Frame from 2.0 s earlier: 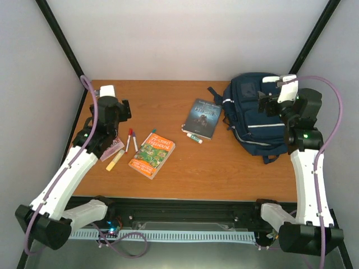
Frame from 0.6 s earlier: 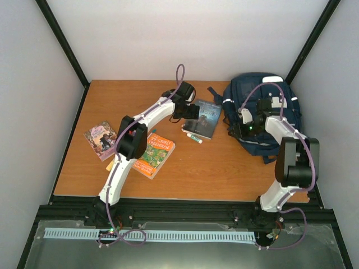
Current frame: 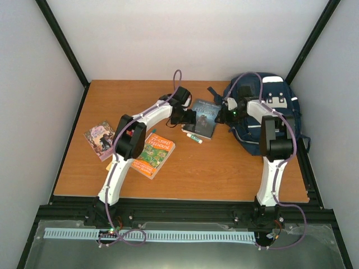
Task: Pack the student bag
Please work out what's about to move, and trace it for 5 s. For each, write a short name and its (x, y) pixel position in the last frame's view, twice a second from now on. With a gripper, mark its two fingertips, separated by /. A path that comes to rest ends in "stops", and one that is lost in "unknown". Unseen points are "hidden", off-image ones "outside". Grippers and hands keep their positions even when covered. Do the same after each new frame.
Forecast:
dark blue paperback book: (202, 119) (197, 118) (177, 120) stops
white and green glue stick: (195, 138) (194, 139) (189, 146) (186, 151) (185, 153) (187, 151) (189, 147) stops
navy blue backpack: (263, 114) (263, 114) (263, 114) (263, 114) (263, 114) (263, 114) (262, 114) (259, 114) (255, 122) (252, 128) (252, 128)
left gripper: (195, 123)/(196, 112) (190, 126)/(191, 116) (170, 128)/(170, 117) (170, 119)/(171, 106) (184, 114)/(188, 100) (205, 133)/(210, 119) (213, 141)/(217, 129) (215, 142)/(219, 129) (211, 139)/(213, 127) (202, 133)/(203, 121) (182, 117)/(181, 105)
right gripper: (215, 122)/(219, 112) (206, 118)/(210, 108) (188, 120)/(192, 110) (208, 118)/(211, 109) (265, 123)/(261, 115) (277, 144)/(271, 136) (270, 148)/(263, 141) (259, 148)/(253, 142) (250, 159)/(244, 154) (239, 158)/(232, 152) (219, 136)/(216, 128)

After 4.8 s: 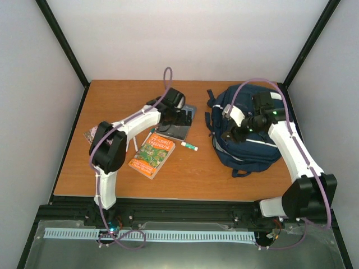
dark blue paperback book: (177, 120) (177, 120) (177, 120) (177, 120) (177, 120) (179, 120) (179, 121) (180, 120) (182, 116) (183, 111) (185, 125)
left gripper: (190, 124)/(191, 112) (171, 105)/(166, 94) (170, 110)/(165, 99) (160, 119)/(169, 112) (161, 121)/(171, 114) (164, 120)/(172, 112) (169, 124)/(176, 117) (171, 124)/(178, 118) (172, 120)/(178, 115) (174, 117)/(179, 112) (175, 130)/(180, 126)
right gripper: (229, 143)/(222, 136) (204, 126)/(209, 117) (193, 125)/(198, 116) (187, 127)/(192, 118) (185, 126)/(191, 117) (186, 126)/(190, 117) (185, 126)/(190, 117) (190, 124)/(194, 115) (199, 119)/(201, 112) (208, 114)/(208, 109) (213, 120)/(213, 112)

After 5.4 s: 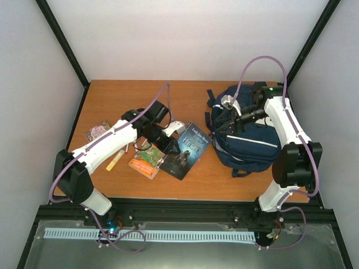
dark blue paperback book: (186, 151) (158, 134) (154, 127) (151, 120) (149, 113) (144, 111) (142, 111) (155, 117) (176, 135) (186, 150) (187, 155)
white and green glue stick: hidden (196, 132) (199, 126) (192, 141) (185, 157) hidden hidden (170, 163) hidden hidden hidden
left gripper: (176, 155)/(181, 151) (154, 140)/(158, 136) (149, 135)/(154, 131) (147, 129)/(151, 125) (144, 122)/(149, 118) (140, 121)/(145, 117) (139, 122)/(143, 118) (149, 127)/(154, 123) (167, 142)/(171, 139) (175, 156)/(180, 153) (175, 160)/(180, 158)
right gripper: (215, 132)/(215, 120) (200, 129)/(212, 131) (197, 126)/(206, 128) (192, 142)/(199, 141) (186, 159)/(192, 155) (175, 166)/(179, 160) (171, 167)/(175, 161) (195, 155)/(199, 148) (215, 136)/(218, 123) (212, 134)/(215, 119) (199, 145)/(203, 135)

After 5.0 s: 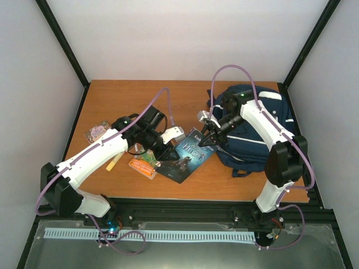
dark blue paperback book: (187, 156) (192, 149) (197, 148) (194, 151) (188, 154) (186, 152) (189, 158) (192, 159) (195, 158) (200, 155) (206, 152)
left gripper: (175, 161)/(180, 158) (177, 157)/(182, 154) (176, 158)/(181, 154) (174, 159)/(179, 156) (173, 159)/(177, 156) (176, 158)/(181, 154) (185, 165)/(190, 160) (189, 167)/(194, 161) (191, 167)/(196, 161) (193, 164)/(198, 160) (196, 162)/(200, 158)
right gripper: (199, 145)/(203, 135) (204, 140)/(208, 131) (207, 138)/(212, 129) (211, 134)/(216, 125) (225, 134)/(227, 125) (247, 157)/(242, 152) (248, 159)/(243, 155) (247, 160)/(244, 156) (248, 156)/(245, 153) (252, 144)/(249, 141) (255, 133)/(252, 130)

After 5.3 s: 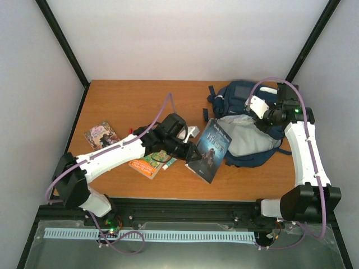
dark blue paperback book: (209, 150) (228, 150) (243, 140) (244, 132) (242, 132) (242, 133) (241, 133) (239, 135) (233, 140) (232, 142) (234, 143)
navy blue backpack: (250, 123) (250, 123) (251, 122) (254, 119) (259, 120) (259, 120) (257, 121) (254, 123) (249, 129) (247, 130) (242, 133)
left gripper: (197, 160)/(202, 157) (216, 157)/(220, 154) (231, 146)/(236, 143) (235, 134)/(240, 130) (233, 138)/(238, 135) (233, 139)/(238, 135) (229, 139)/(234, 132) (221, 136)/(225, 127) (215, 147)/(219, 137) (218, 153)/(221, 142) (222, 152)/(225, 143)
right gripper: (257, 127)/(254, 123) (257, 123)/(254, 120) (256, 121)/(253, 117) (251, 122)/(249, 118) (247, 141)/(244, 137) (251, 146)/(246, 140) (254, 143)/(249, 138) (256, 133)/(252, 129) (252, 134)/(249, 130) (246, 137)/(242, 133) (239, 138)/(236, 134)

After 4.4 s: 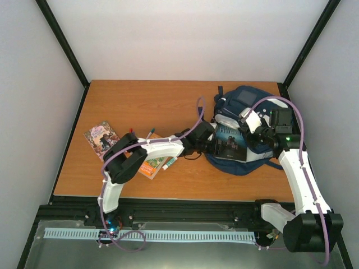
navy blue backpack: (247, 130) (245, 130) (240, 135) (237, 138) (236, 139) (236, 138) (237, 139) stops
left gripper: (217, 154)/(219, 143) (223, 151)/(225, 141) (221, 158)/(224, 148) (220, 166)/(222, 155) (229, 171)/(229, 160) (235, 158)/(228, 149) (241, 148)/(233, 140) (229, 159)/(227, 148) (201, 169)/(206, 158) (165, 157)/(166, 143) (149, 153)/(146, 139)
right gripper: (248, 138)/(245, 134) (240, 136)/(236, 132) (242, 139)/(239, 135) (245, 142)/(242, 137) (245, 143)/(241, 139) (245, 143)/(241, 139) (246, 143)/(242, 139) (245, 142)/(241, 138) (243, 150)/(240, 145) (242, 173)/(237, 168) (209, 159)/(203, 154)

